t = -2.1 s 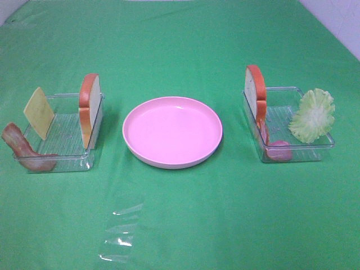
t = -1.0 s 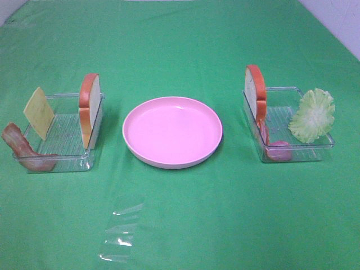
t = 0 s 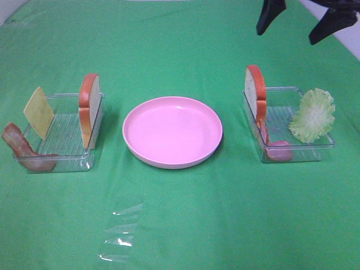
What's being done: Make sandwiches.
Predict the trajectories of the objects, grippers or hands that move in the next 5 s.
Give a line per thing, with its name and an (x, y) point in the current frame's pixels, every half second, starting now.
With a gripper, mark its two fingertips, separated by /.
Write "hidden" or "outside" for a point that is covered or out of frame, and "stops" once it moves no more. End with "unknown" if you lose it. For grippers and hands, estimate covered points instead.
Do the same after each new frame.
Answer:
bread slice: (255, 96) (255, 96) (255, 96) (261, 98) (262, 99) (255, 98) (227, 96) (200, 94) (179, 98) (170, 111) (165, 119)
right gripper: (259, 34)/(312, 44) (229, 68)/(276, 74) (235, 94)/(276, 96) (252, 95)/(272, 91) (256, 96)/(273, 91) (251, 95)/(267, 90) (226, 90)/(241, 90) (201, 85)/(215, 90) (182, 87)/(195, 95) (171, 101)/(184, 108) (165, 109)/(178, 116)

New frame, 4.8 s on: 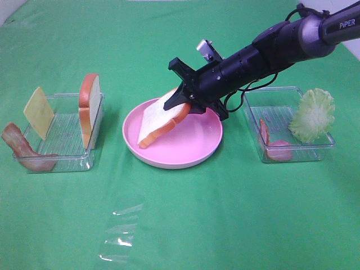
bread slice: (164, 118) (168, 121) (174, 126) (178, 129) stops
green lettuce leaf: (312, 116) (312, 116) (312, 116) (312, 116) (312, 116) (312, 116) (312, 116) (312, 116) (310, 115) (291, 66) (253, 61)
right gripper: (165, 109)/(177, 115) (174, 105)/(190, 111) (198, 90)/(229, 94) (247, 78)/(290, 77) (280, 89)/(324, 89) (297, 104)/(338, 108) (307, 110)/(336, 112) (314, 111)/(326, 109) (318, 109)/(323, 106) (294, 58)/(299, 57) (254, 53)/(258, 53)

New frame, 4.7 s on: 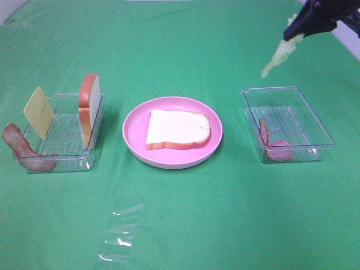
green lettuce leaf: (284, 47) (238, 69) (192, 91) (158, 110) (172, 118) (177, 124) stops
right gripper: (285, 38)/(289, 38) (238, 61)/(242, 61) (191, 84)/(196, 84) (159, 104)/(163, 103) (181, 113)/(185, 111) (172, 109)/(205, 114) (195, 96)/(239, 98) (242, 107)/(293, 106) (248, 127)/(298, 130) (250, 134)/(288, 137) (257, 136)/(276, 137)

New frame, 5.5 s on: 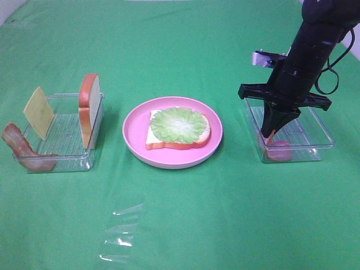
pink bacon strip: (273, 145) (270, 127) (203, 80) (138, 89) (146, 117) (174, 120) (177, 121) (181, 122) stops
right gripper: (265, 137)/(269, 135) (267, 116)/(271, 114) (211, 66)/(215, 65) (141, 76)/(146, 76) (152, 107)/(157, 106) (190, 110)/(194, 108) (190, 109)/(200, 106) (204, 84)/(249, 77) (284, 55)/(328, 53) (331, 74)/(359, 73) outside

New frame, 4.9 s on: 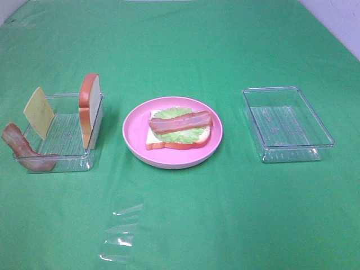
reddish-brown bacon strip: (26, 152) (26, 152) (26, 152) (26, 152) (26, 152) (26, 152) (26, 152) (26, 152) (26, 152) (27, 153) (34, 137)
left gripper: outside outside outside outside outside outside (0, 143)/(31, 141) (0, 142)/(43, 139) (3, 141)/(38, 139) (10, 140)/(27, 140) (15, 140)/(20, 141)

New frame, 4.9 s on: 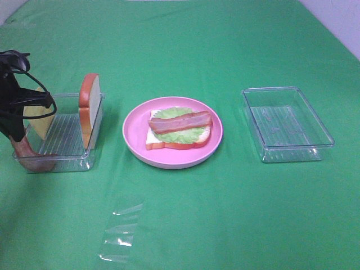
reddish-brown bacon strip: (28, 153) (51, 93) (74, 33) (108, 33) (148, 72) (188, 111) (190, 119) (185, 118) (183, 119) (181, 121) (180, 123)
left gripper: (15, 140)/(20, 141) outside outside outside outside (186, 105)/(191, 105) (175, 105)/(179, 105) (169, 104)/(173, 104) (138, 70)/(160, 72) (100, 29)/(144, 32) (44, 13)/(95, 17)

